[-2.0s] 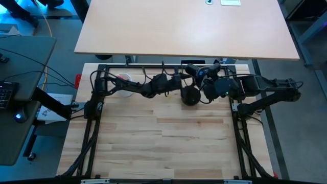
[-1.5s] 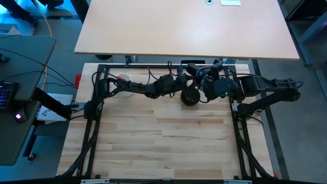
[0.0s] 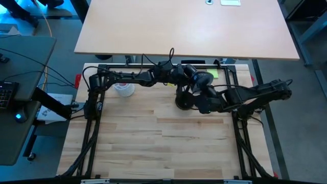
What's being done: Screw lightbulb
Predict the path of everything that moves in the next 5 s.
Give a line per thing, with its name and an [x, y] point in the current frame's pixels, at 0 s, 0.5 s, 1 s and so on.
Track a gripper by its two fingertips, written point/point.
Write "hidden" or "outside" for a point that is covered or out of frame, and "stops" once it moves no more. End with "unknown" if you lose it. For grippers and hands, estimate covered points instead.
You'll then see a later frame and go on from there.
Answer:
robot's right gripper: [198, 84]/[195, 78] [195, 87]/[194, 78] [196, 90]/[204, 79] [196, 83]/[206, 75] [193, 81]/[201, 73] [203, 80]/[199, 73] [204, 76]/[205, 66] [197, 83]/[206, 76] [194, 76]/[202, 70] [197, 77]/[201, 67] [201, 81]/[201, 73]

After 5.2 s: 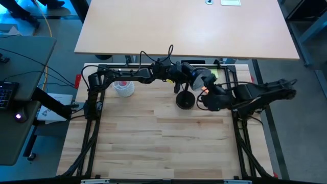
robot's right gripper: [205, 84]/[202, 78] [201, 87]/[206, 78] [196, 82]/[204, 77] [194, 78]/[202, 72] [199, 77]/[199, 68] [203, 76]/[202, 68] [199, 82]/[207, 76] [194, 78]/[202, 72] [197, 77]/[199, 67] [204, 73]/[200, 66] [197, 83]/[204, 76]

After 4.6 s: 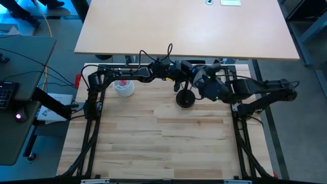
black desk lamp: [193, 83] [193, 83] [192, 82] [192, 82] [192, 83] [188, 85] [185, 86] [185, 87] [185, 86] [186, 84] [186, 83]
white lightbulb: [199, 77] hidden hidden hidden [200, 77] [194, 80] [189, 83] [189, 85] [190, 85] [190, 81] [190, 80]
robot's left gripper: [191, 79]/[191, 80] [191, 79]/[191, 80] [190, 78]/[191, 80] [191, 78]/[191, 80] [190, 79]/[190, 81] [187, 85]/[186, 86] [183, 83]/[180, 88] [179, 76]/[174, 81] [182, 79]/[177, 85] stops
robot's right gripper: [203, 74]/[202, 66] [196, 82]/[204, 75] [194, 73]/[202, 68] [198, 76]/[202, 66] [203, 80]/[205, 71] [198, 96]/[203, 87] [193, 99]/[200, 91] [191, 95]/[198, 87] [188, 90]/[193, 81] [186, 86]/[192, 77] [185, 84]/[192, 76]

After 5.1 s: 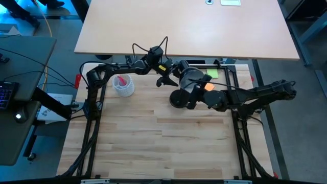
white lightbulb: [191, 80] [191, 80] [191, 79] [191, 80] [192, 89] [193, 103] [194, 115] [197, 115] [196, 116] stops
robot's left gripper: [183, 80]/[178, 85] [183, 80]/[178, 85] [183, 79]/[179, 85] [183, 79]/[179, 85] [181, 71]/[177, 77] [177, 61]/[176, 68] [173, 80]/[172, 87] [174, 99]/[172, 107] [175, 100]/[174, 107] [177, 106]/[176, 113] [178, 105]/[177, 112]
robot's right gripper: [183, 88]/[188, 79] [186, 86]/[193, 76] [186, 86]/[194, 76] [187, 83]/[193, 77] [191, 89]/[196, 82] [190, 120]/[191, 113] [194, 119]/[195, 113] [197, 122]/[198, 113] [200, 126]/[201, 116] [197, 126]/[197, 116] [192, 125]/[193, 115]

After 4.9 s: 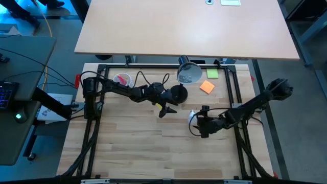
white lightbulb: [193, 118] [198, 117] [201, 114] [193, 116] [184, 118] [182, 115] [180, 114] [177, 110] stops
robot's left gripper: [178, 105]/[177, 112] [178, 105]/[177, 112] [179, 105]/[178, 112] [184, 109]/[182, 117] [180, 111]/[177, 118] [179, 110]/[176, 117] [181, 112]/[178, 118] [180, 109]/[177, 116] [174, 103]/[173, 109] stops
robot's right gripper: [193, 126]/[193, 116] [194, 125]/[194, 115] [198, 117]/[202, 109] [194, 122]/[198, 114] [192, 122]/[197, 114] [187, 120]/[192, 112] [190, 123]/[194, 115] [189, 121]/[192, 111] [179, 115]/[181, 106] [179, 117]/[178, 108] [180, 114]/[182, 105]

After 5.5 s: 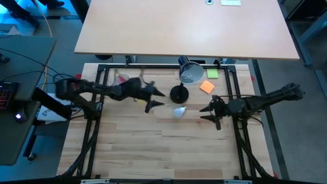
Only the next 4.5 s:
robot's left gripper: [167, 98]/[166, 105] [152, 86]/[153, 92] [141, 84]/[143, 90] [136, 89]/[136, 96] [133, 94]/[133, 95] [127, 90]/[127, 90] stops
robot's right gripper: [199, 117]/[199, 111] [209, 108]/[209, 108] [207, 111]/[207, 111] [207, 110]/[207, 110] [206, 108]/[206, 108] [209, 107]/[209, 107] [209, 108]/[209, 108] [211, 106]/[211, 106] [210, 103]/[210, 103] [207, 104]/[207, 104]

